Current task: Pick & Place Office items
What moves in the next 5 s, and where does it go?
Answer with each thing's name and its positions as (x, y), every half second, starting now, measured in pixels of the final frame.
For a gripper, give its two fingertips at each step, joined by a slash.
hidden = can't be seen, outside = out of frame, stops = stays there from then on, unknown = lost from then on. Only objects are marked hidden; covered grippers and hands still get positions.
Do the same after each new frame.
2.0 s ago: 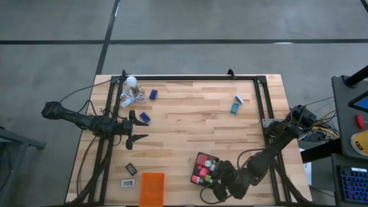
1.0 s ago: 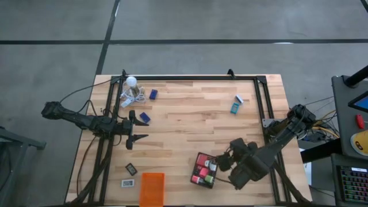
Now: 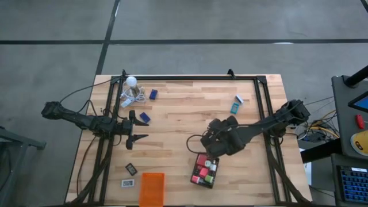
robot's right gripper: (208, 128)/(215, 122) (193, 123)/(199, 116) (193, 121)/(195, 112) (215, 99)/(222, 94) (229, 97)/(236, 95) (236, 98)/(242, 96) (236, 100)/(242, 97) (236, 101)/(242, 98) (237, 100)/(239, 100) (235, 98)/(236, 98) (229, 95)/(231, 94)

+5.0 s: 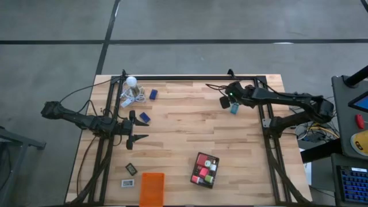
white digital thermometer: hidden (206, 107) (193, 131) (188, 151) (179, 160) (168, 168) (162, 176) (159, 179) (156, 180) (155, 183) (155, 184)
robot's right gripper: (229, 95)/(231, 94) (210, 108)/(211, 107) (195, 132)/(195, 130) (189, 152)/(189, 150) (182, 160)/(181, 158) (169, 167)/(168, 165) (164, 174)/(163, 172) (162, 177)/(161, 175) (159, 179)/(158, 177) (157, 181)/(155, 180) (157, 182)/(156, 181)

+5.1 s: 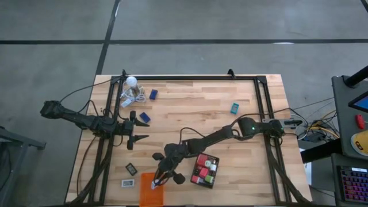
white digital thermometer: (155, 184) (157, 182) (160, 177) (164, 175) stops
orange plastic tray: (152, 190) (154, 188) (159, 184) (166, 182) stops
robot's right gripper: (158, 182)/(156, 181) (159, 180)/(158, 179) (164, 177)/(162, 176) (166, 173)/(165, 171) (168, 174)/(167, 172) (167, 173)/(166, 171) (168, 174)/(165, 170) (168, 175)/(165, 171) (163, 175)/(160, 170) (166, 148)/(167, 142) (193, 122)/(197, 118)

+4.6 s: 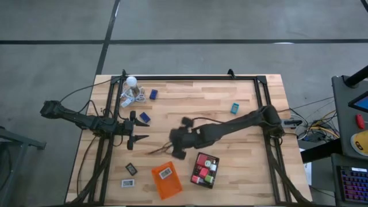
robot's right gripper: (171, 140)/(173, 134) (195, 120)/(200, 115) (207, 113)/(213, 108) (219, 108)/(227, 104) (226, 110)/(234, 111) (231, 109)/(238, 110) (230, 106)/(237, 107) (231, 107)/(238, 109) (231, 107)/(235, 108) (228, 107)/(233, 108) (220, 107)/(224, 107)

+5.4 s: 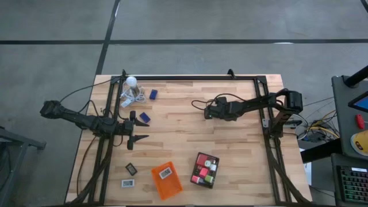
teal digital thermometer: hidden hidden hidden hidden (174, 137) (170, 143) (168, 145) stops
robot's right gripper: (214, 110)/(219, 109) (210, 113)/(215, 112) (198, 120)/(202, 118) (184, 129)/(186, 125) (175, 137)/(177, 132) (167, 145)/(167, 140) (166, 149)/(166, 143) (166, 149)/(166, 143) (166, 150)/(166, 142) (165, 138)/(165, 130) (175, 124)/(175, 115)

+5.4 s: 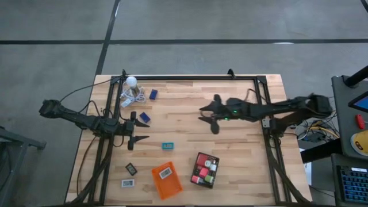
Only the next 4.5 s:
robot's left gripper: (150, 127)/(149, 137) (150, 127)/(149, 137) (150, 127)/(149, 137) (150, 127)/(149, 137) (150, 127)/(149, 137) (150, 125)/(149, 135) (150, 125)/(150, 135) (152, 123)/(152, 134) (164, 132)/(164, 141) (168, 140)/(169, 149)
robot's right gripper: (197, 117)/(198, 110) (215, 115)/(217, 108) (223, 115)/(225, 107) stops

